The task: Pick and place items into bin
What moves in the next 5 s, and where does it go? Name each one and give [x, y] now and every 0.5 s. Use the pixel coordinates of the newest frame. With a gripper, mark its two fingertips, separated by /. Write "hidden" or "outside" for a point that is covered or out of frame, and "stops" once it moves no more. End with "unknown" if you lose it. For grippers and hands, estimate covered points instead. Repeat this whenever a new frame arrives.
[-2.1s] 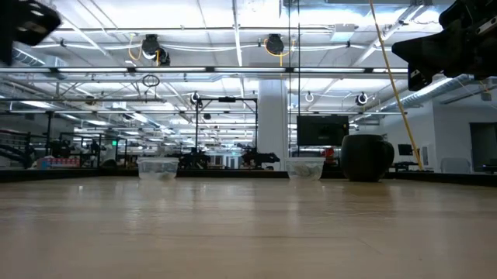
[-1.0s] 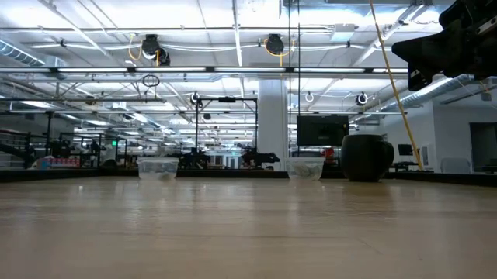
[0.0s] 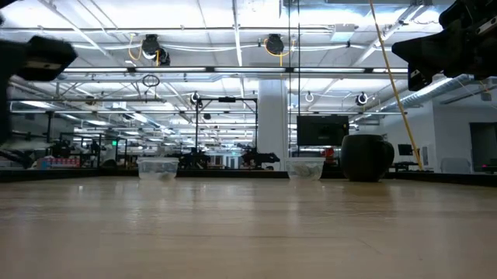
small pale lump: hidden [115, 81] [156, 63] [166, 74] [164, 113] [160, 153] [154, 173] stops
left gripper: outside [116, 78]/[122, 78] [159, 60]/[165, 60] [169, 72]/[174, 72] [166, 110]/[170, 111] [161, 150]/[166, 151] [152, 163]/[163, 165] [157, 138]/[167, 138] [147, 102]/[180, 97] [106, 90]/[139, 87] [60, 81]/[89, 82]

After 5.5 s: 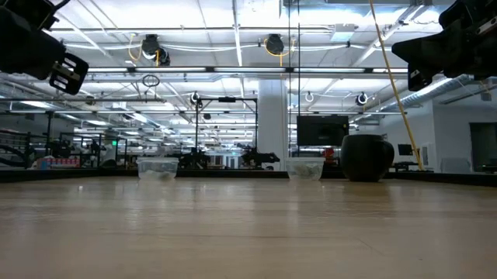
left gripper: [17, 72]/[43, 77] [10, 69]/[36, 72] [29, 69]/[50, 68] [62, 60]/[71, 58] [68, 60]/[72, 59] stops
right gripper: [392, 48]/[395, 50] [392, 48]/[395, 50] [391, 49]/[394, 50] [390, 53]/[393, 54] [388, 63]/[391, 64] stops

